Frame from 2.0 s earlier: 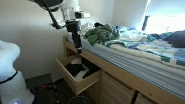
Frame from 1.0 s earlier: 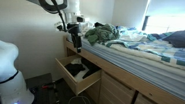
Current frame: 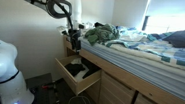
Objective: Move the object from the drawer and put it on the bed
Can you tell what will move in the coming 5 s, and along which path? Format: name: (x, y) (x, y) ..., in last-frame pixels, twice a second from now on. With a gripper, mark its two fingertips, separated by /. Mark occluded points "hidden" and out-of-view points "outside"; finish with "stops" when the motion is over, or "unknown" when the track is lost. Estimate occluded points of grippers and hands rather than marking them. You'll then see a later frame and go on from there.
gripper: (78, 54)/(74, 50) (74, 55)/(70, 51) (74, 56)/(70, 51) (74, 56)/(70, 51) (70, 57)/(65, 54) (71, 56)/(65, 53) (72, 56)/(66, 53) (69, 58)/(64, 55) (69, 57)/(63, 55) (69, 57)/(63, 55) (68, 60)/(62, 57)

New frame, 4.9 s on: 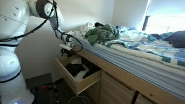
gripper: (68, 59)/(62, 56) (68, 61)/(63, 58) (69, 62)/(65, 59) (69, 63)/(65, 60) (71, 65)/(68, 63) (71, 66)/(68, 64) (71, 67)/(67, 64) (71, 68)/(68, 65) (71, 70)/(68, 68) (71, 70)/(69, 69) (71, 69)/(70, 69)

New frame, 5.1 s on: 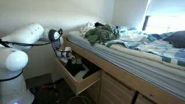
black garment: (74, 70) (73, 69) (73, 68) (72, 66) (70, 64) (70, 60) (69, 56) (68, 53) (68, 52) (68, 50) (65, 42)
gripper: (70, 69)/(70, 68) (70, 65)/(69, 65) (69, 62)/(68, 62) (68, 59)/(67, 59) (67, 56)/(66, 56) (67, 51)/(66, 51) (68, 46)/(67, 46) (69, 41)/(68, 41) (69, 38)/(68, 39) (69, 38)/(68, 38) (64, 28)/(63, 29)

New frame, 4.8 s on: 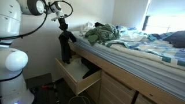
black garment: (66, 45) (63, 37) (69, 32) (74, 30) (77, 29) (77, 30) (78, 31) (80, 30) (82, 29) (82, 29) (83, 25)
gripper: (66, 33)/(65, 33) (63, 23)/(62, 23) (69, 19)/(68, 19) (76, 16)/(76, 17) (79, 14)/(78, 15) (79, 16)/(78, 17) (81, 17)/(80, 18) (86, 15)/(85, 16) (88, 15)/(88, 16) (89, 16)/(88, 17) (88, 14)/(88, 15)

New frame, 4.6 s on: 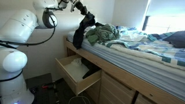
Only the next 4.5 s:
black garment: (82, 29) (84, 24) (86, 18) (89, 16) (93, 25) (89, 29) stops
gripper: (89, 16)/(88, 17) (88, 13)/(88, 13) (90, 3)/(89, 4) outside/(95, 1) (101, 15)/(100, 15) (97, 24)/(97, 24) (96, 24)/(94, 24) (92, 15)/(90, 16) (86, 10)/(83, 12) (81, 6)/(78, 9)

